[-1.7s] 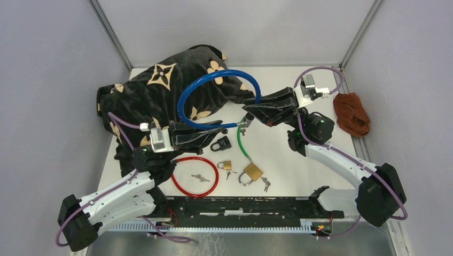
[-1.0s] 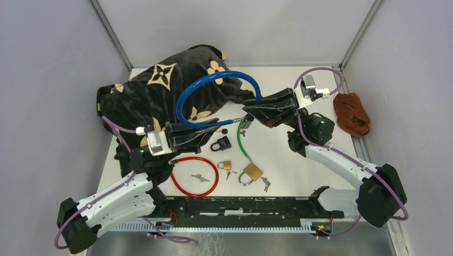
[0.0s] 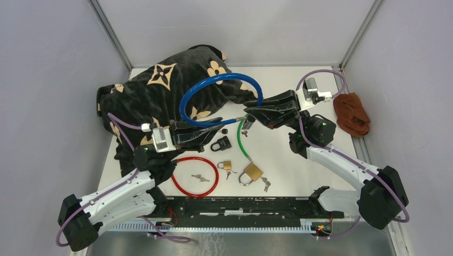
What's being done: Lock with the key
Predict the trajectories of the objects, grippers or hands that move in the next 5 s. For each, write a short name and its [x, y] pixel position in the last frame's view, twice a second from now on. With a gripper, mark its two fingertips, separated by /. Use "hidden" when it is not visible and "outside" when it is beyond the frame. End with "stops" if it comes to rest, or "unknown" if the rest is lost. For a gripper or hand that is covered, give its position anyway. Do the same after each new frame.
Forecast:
blue cable lock: [222, 100] [224, 103] [226, 105] [226, 105] [235, 85] [253, 70] [262, 63] [272, 60] [281, 66] [275, 72] [270, 75]
silver keys of blue lock: [245, 133] [247, 131] [248, 129] [248, 130] [249, 124] [256, 116] [263, 114] [271, 114] [278, 117] [272, 119] [267, 120]
robot's left gripper: [222, 120]/[222, 122] [223, 120]/[223, 122] [225, 120]/[225, 122] [227, 122]/[227, 124] [236, 106]/[236, 108] [248, 97]/[249, 98] [251, 91]/[251, 93] [258, 83]/[259, 85] [267, 92]/[267, 93] [261, 101]/[262, 103] [259, 101]/[261, 107]
robot's right gripper: [245, 105]/[245, 103] [251, 106]/[251, 104] [251, 106]/[251, 104] [251, 106]/[251, 104] [253, 93]/[253, 91] [270, 77]/[270, 76] [282, 74]/[281, 73] [291, 79]/[291, 76] [299, 82]/[300, 80] [293, 85]/[293, 83] [287, 86]/[287, 84]

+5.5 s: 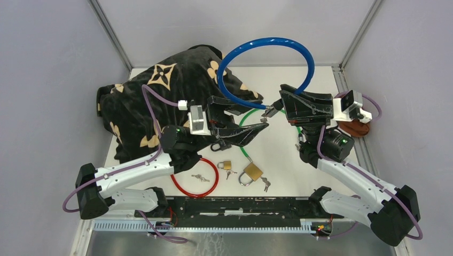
blue cable lock: [265, 76] [263, 74] [263, 76] [273, 82] [292, 98] [281, 94] [263, 95] [264, 95] [265, 95] [271, 86] [276, 77]
silver keys of blue lock: [264, 120] [264, 122] [267, 120] [264, 122] [254, 126] [251, 125] [259, 126] [260, 127] [259, 126] [260, 122] [260, 118]
robot's left gripper: [262, 102]/[268, 123] [268, 108]/[273, 127] [276, 111]/[278, 119] [275, 113]/[277, 121] [265, 118]/[267, 125] [263, 118]/[264, 125] [258, 112]/[261, 128] [256, 119]/[259, 132] [260, 122]/[261, 127] [262, 121]/[262, 121] [262, 118]/[262, 118]
robot's right gripper: [283, 87]/[284, 85] [281, 87]/[282, 85] [281, 88]/[281, 86] [282, 93]/[282, 91] [282, 115]/[283, 113] [278, 110]/[279, 108] [278, 107]/[278, 105] [279, 106]/[279, 104] [278, 106]/[279, 103] [282, 101]/[283, 98] [284, 96]/[284, 94]

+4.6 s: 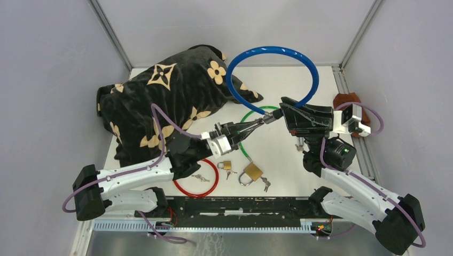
blue cable lock: [273, 84] [276, 76] [275, 77] [277, 77] [272, 87] [257, 111] [252, 112] [255, 112] [257, 112] [259, 97] [258, 93]
silver keys of blue lock: [260, 122] [260, 118] [259, 120] [261, 121] [261, 124] [258, 131] [253, 131] [254, 129] [255, 127] [257, 120] [257, 119]
robot's left gripper: [264, 122]/[264, 122] [262, 118]/[262, 118] [261, 121]/[261, 121] [264, 126]/[264, 126] [257, 138]/[258, 142] [243, 112]/[251, 132] [257, 118]/[260, 139] [260, 125]/[260, 128] [261, 120]/[262, 123] [261, 115]/[261, 115] [261, 116]/[261, 116]
robot's right gripper: [283, 99]/[284, 97] [283, 96]/[284, 94] [283, 96]/[283, 94] [284, 96]/[284, 94] [284, 99]/[284, 97] [275, 113]/[276, 110] [270, 114]/[271, 111] [271, 115]/[271, 112] [273, 111]/[273, 108] [275, 104]/[275, 102] [274, 103]/[274, 101]

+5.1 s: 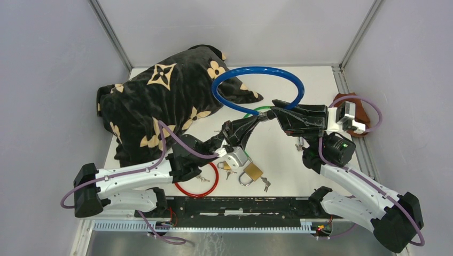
blue cable lock: [258, 93] [249, 105] [243, 126] [243, 126] [242, 125] [243, 127] [247, 137] [248, 143] [250, 142] [251, 143] [242, 160]
silver keys of blue lock: [257, 119] [256, 128] [255, 141] [256, 139] [258, 138] [259, 136] [261, 136] [260, 137] [260, 138] [261, 139] [258, 149]
robot's left gripper: [261, 115]/[261, 115] [261, 126]/[261, 126] [261, 139]/[261, 139] [262, 143]/[262, 143] [261, 141]/[261, 144] [257, 130]/[259, 147] [254, 129]/[256, 147] [251, 123]/[255, 143] [261, 125]/[264, 138] [263, 132]/[263, 132] [260, 148]/[260, 148]
robot's right gripper: [274, 103]/[274, 100] [270, 111]/[270, 109] [267, 127]/[267, 124] [267, 131]/[267, 128] [267, 132]/[267, 129] [267, 130]/[267, 127] [272, 131]/[272, 127] [270, 128]/[271, 125] [271, 128]/[271, 125] [271, 128]/[271, 125] [264, 141]/[264, 138]

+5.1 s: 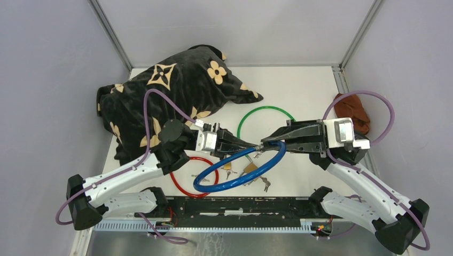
blue cable lock: [239, 166] [239, 165] [238, 157] [235, 146] [233, 141] [233, 140] [236, 145] [237, 146] [238, 146] [240, 145] [248, 138]
silver keys of blue lock: [257, 152] [259, 146] [259, 141] [256, 138] [256, 137] [257, 137] [260, 139] [262, 139] [262, 137] [262, 136] [268, 134]
robot's left gripper: [260, 150]/[260, 150] [258, 143]/[257, 155] [247, 126]/[251, 149] [241, 132]/[243, 146] [236, 138]/[236, 142] [235, 138]/[236, 141] [236, 133]/[237, 137] [237, 137]/[238, 140] [240, 137]/[240, 140] [242, 139]/[243, 142] [251, 134]/[252, 137]
robot's right gripper: [263, 142]/[263, 139] [263, 141]/[262, 138] [263, 135]/[263, 132] [262, 131]/[262, 128] [262, 125]/[262, 122] [259, 124]/[260, 121] [266, 132]/[266, 129] [267, 129]/[267, 126] [268, 129]/[268, 126] [268, 129]/[268, 126] [274, 128]/[275, 124]

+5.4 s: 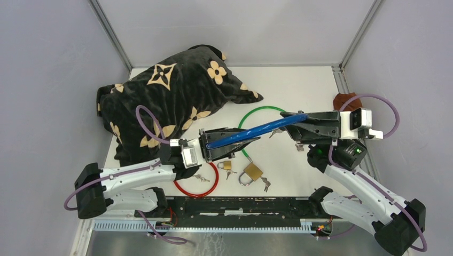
blue cable lock: [256, 131] [264, 127] [269, 127] [277, 128] [276, 124] [273, 119] [276, 115] [281, 104] [288, 86] [271, 104] [254, 128]
silver keys of blue lock: [273, 133] [277, 133] [282, 132] [283, 134] [277, 135] [272, 131] [272, 125] [272, 124] [271, 127] [271, 133] [266, 140]
robot's left gripper: [258, 133]/[259, 136] [265, 131]/[266, 134] [266, 130]/[267, 133] [268, 129]/[272, 144] [262, 125]/[269, 150] [275, 132]/[277, 140] [277, 131]/[277, 131] [274, 123]/[274, 123] [271, 139]/[271, 140] [252, 120]/[254, 139] [260, 121]/[259, 142]
robot's right gripper: [281, 116]/[281, 113] [289, 110]/[289, 107] [290, 110]/[290, 108] [292, 117]/[292, 114] [294, 118]/[294, 115] [292, 117]/[292, 115] [291, 117]/[291, 114] [297, 104]/[297, 102] [298, 100]/[298, 98] [288, 109]/[288, 106] [276, 121]/[276, 118]

